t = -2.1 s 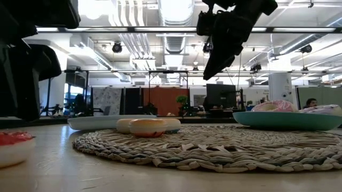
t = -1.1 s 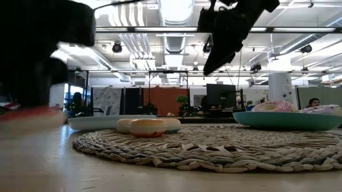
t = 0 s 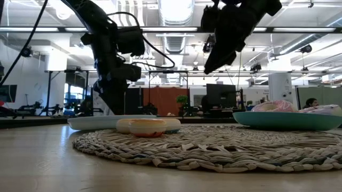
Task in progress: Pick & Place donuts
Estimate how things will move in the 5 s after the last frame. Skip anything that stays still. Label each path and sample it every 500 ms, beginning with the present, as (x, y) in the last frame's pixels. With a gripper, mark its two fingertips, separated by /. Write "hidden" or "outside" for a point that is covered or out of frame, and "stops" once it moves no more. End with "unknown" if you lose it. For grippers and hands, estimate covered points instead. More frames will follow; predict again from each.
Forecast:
blue-iced donut: (166, 126) (166, 126) (166, 126) (166, 126) (166, 126) (173, 125) (173, 100) (165, 70) (159, 53) (157, 50) (156, 48)
orange-iced donut: (148, 128) (148, 128) (148, 128) (148, 128) (148, 128) (153, 128) (156, 128) stops
cream-yellow donut: (132, 126) (132, 126) (132, 126) (132, 126) (132, 126) (136, 126) (139, 126) stops
woven placemat: (215, 148) (215, 148) (215, 148) (215, 148) (215, 148) (219, 147) (222, 147) stops
robot's left gripper: (120, 114)/(122, 113) (121, 60)/(121, 56) (97, 71)/(96, 67) (98, 74)/(99, 69) (99, 74)/(100, 69) (99, 74)/(101, 70) (104, 70)/(106, 66) (137, 42)/(142, 39) (148, 44)/(156, 41) (150, 47)/(158, 44) (152, 52)/(160, 50)
robot's right gripper: (206, 69)/(205, 73) (196, 63)/(190, 66) (183, 90)/(172, 92) (178, 111)/(168, 109) (169, 112)/(161, 110) (174, 133)/(166, 129) (176, 107)/(176, 108) (160, 50)/(160, 51) (154, 44)/(154, 44) (154, 47)/(154, 47) (153, 44)/(153, 45)

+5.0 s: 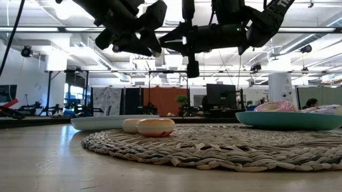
blue-iced donut: (156, 48) (154, 54) (110, 87) (98, 110) (98, 113) hidden hidden hidden hidden hidden hidden
robot's left gripper: (152, 52)/(160, 50) (154, 54)/(154, 54) (109, 87)/(109, 87) (95, 110)/(95, 110) (96, 113)/(96, 113) (97, 108)/(97, 108) (112, 51)/(113, 48) (84, 41)/(84, 37) (83, 43)/(83, 40) stops
robot's right gripper: (153, 44)/(153, 45) (153, 46)/(154, 53) (176, 35)/(181, 52) (194, 25)/(197, 40) (195, 29)/(199, 44) (195, 29)/(199, 44) (209, 35)/(210, 51) (212, 49)/(207, 70) (170, 90)/(169, 91) (150, 110)/(151, 104) (153, 125)/(154, 118)

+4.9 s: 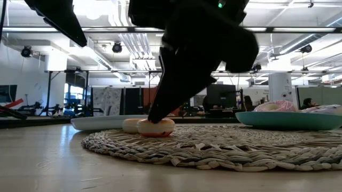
orange-iced donut: (156, 128) (158, 128) (161, 76) (164, 24) (159, 14) (158, 13) (158, 15) (157, 19) (155, 23) (153, 28) (126, 78)
robot's left gripper: (84, 43)/(85, 41) (85, 42)/(85, 41) (90, 39)/(91, 38) (113, 9)/(115, 9) outside (145, 12)/(149, 13) (149, 17)/(154, 18) (155, 20)/(160, 20) (154, 20)/(160, 21) (154, 25)/(154, 25) (121, 79)/(121, 79)
robot's right gripper: (153, 118)/(153, 112) (155, 128)/(157, 124) (153, 62)/(153, 62) (168, 16)/(168, 16) (161, 14)/(161, 15) (160, 11)/(160, 12) (161, 15)/(161, 16) (161, 15)/(161, 16) (161, 17)/(160, 18) (159, 18)/(160, 25) (188, 7)/(196, 23)

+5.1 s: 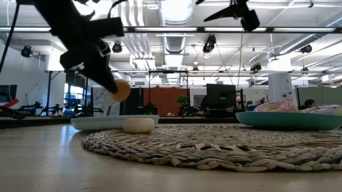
orange-iced donut: (119, 91) (120, 114) (129, 113) (131, 119) hidden hidden hidden hidden hidden hidden hidden
cream-yellow donut: (139, 126) (139, 126) (141, 126) (142, 126) (142, 126) (142, 126) (142, 126) (142, 126) (145, 127) (133, 101) (136, 37)
pale blue plate: (115, 123) (117, 123) (123, 122) stops
robot's left gripper: (117, 88)/(117, 88) (115, 117)/(115, 117) (128, 108)/(127, 111) (118, 101)/(115, 104) (92, 43)/(88, 38) (73, 17)/(71, 9) (75, 15)/(74, 8) (77, 14)/(77, 8) (78, 14)/(78, 7) (79, 14)/(79, 7) outside
robot's right gripper: (196, 6)/(203, 20) (205, 12)/(212, 24) (205, 10)/(212, 22) (206, 8)/(213, 22) (196, 49)/(207, 64) (148, 78)/(160, 89) (134, 106)/(138, 106) (142, 121)/(144, 116) (143, 125)/(144, 122) (137, 116)/(137, 117) (136, 29)/(136, 29)

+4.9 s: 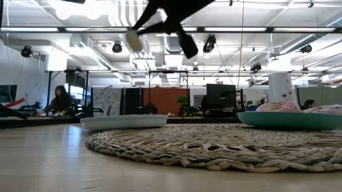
cream-yellow donut: (134, 41) (144, 21) (140, 9) (140, 10) (140, 11) (140, 12) (140, 13) (136, 20) (99, 97) (104, 109) (106, 111)
robot's left gripper: outside (105, 0)/outside (125, 6)/(131, 5) (132, 13)/(139, 12) (137, 18)/(143, 17) (136, 16)/(143, 15) (138, 15)/(140, 15) (134, 21)/(134, 21) (96, 95)/(96, 95) (101, 109)/(101, 109) (104, 110)/(104, 110)
robot's right gripper: (129, 37)/(129, 37) (145, 17)/(145, 17) (141, 5)/(141, 5) (141, 7)/(141, 8) (140, 8)/(140, 8) (140, 8)/(140, 9) (138, 9)/(138, 9) (151, 7)/(153, 17) outside/(194, 16) (192, 5)/(201, 22) (193, 7)/(202, 25)

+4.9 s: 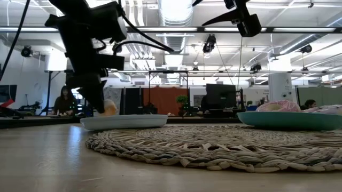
cream-yellow donut: (106, 110) (103, 116) (106, 117) stops
robot's left gripper: (104, 110)/(104, 110) (101, 119)/(100, 121) (112, 106)/(111, 107) (110, 65)/(109, 62) (122, 2)/outside outside outside outside (87, 11)/(80, 2) (88, 17)/(80, 8) (84, 7)/(77, 0)
robot's right gripper: (193, 8)/(202, 25) (193, 7)/(201, 24) (193, 7)/(201, 24) outside/(201, 16) (229, 4)/(234, 19) outside/(250, 3) outside/(266, 4) (293, 9)/(284, 25) (291, 36)/(283, 46) stops

